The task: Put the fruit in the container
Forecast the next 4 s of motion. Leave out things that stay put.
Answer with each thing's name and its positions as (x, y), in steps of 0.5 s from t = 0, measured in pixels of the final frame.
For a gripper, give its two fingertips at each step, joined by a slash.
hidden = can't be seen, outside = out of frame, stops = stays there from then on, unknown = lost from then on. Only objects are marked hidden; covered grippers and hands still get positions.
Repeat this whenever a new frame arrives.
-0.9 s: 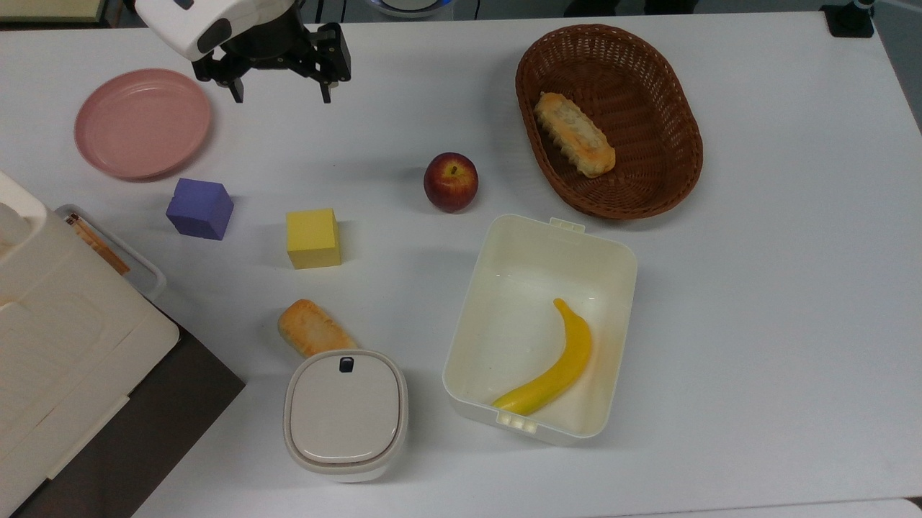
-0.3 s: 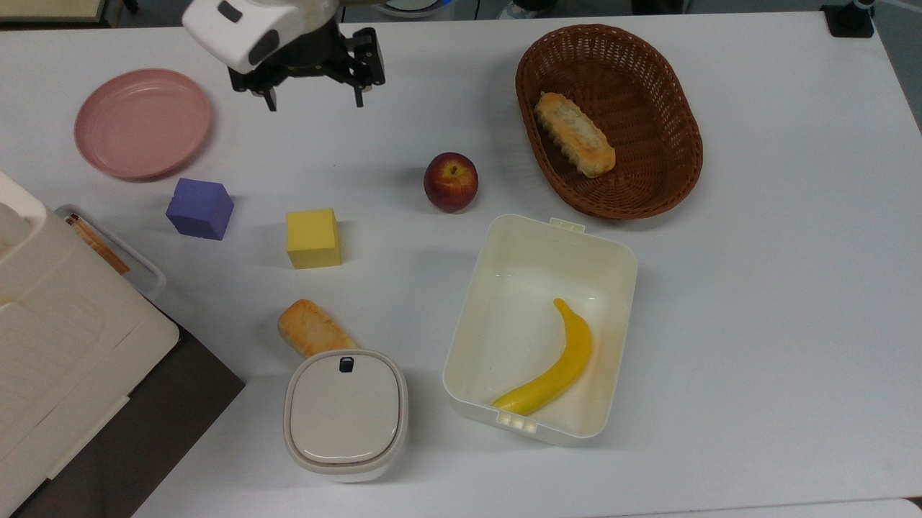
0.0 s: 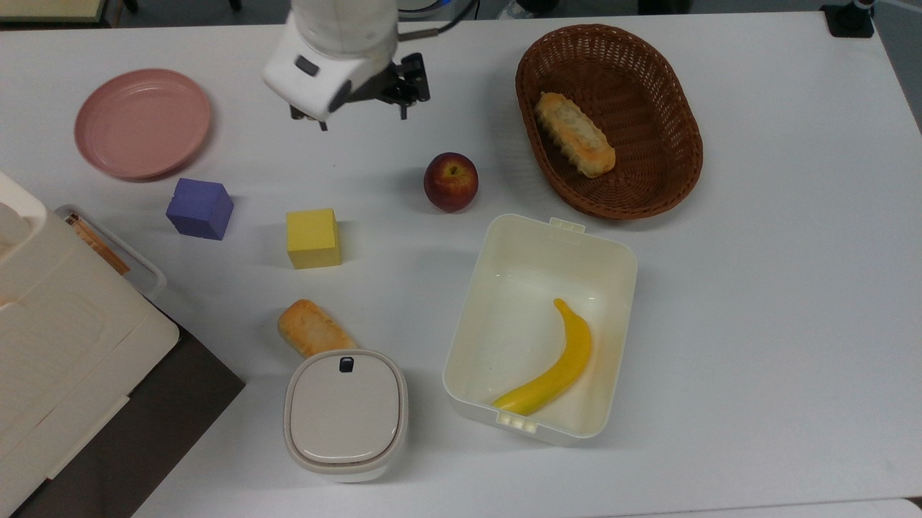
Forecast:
red apple: (451, 181) (451, 181) (451, 181) hidden hidden (440, 192) (492, 244) (511, 281) (497, 337)
robot gripper: (324, 129)/(403, 118) (379, 154)/(457, 141) (407, 177)/(484, 171) (415, 185)/(487, 184) (419, 188)/(478, 189) (410, 189)/(472, 191) (459, 234)/(529, 242) (474, 256)/(552, 269) (434, 219)/(517, 230)

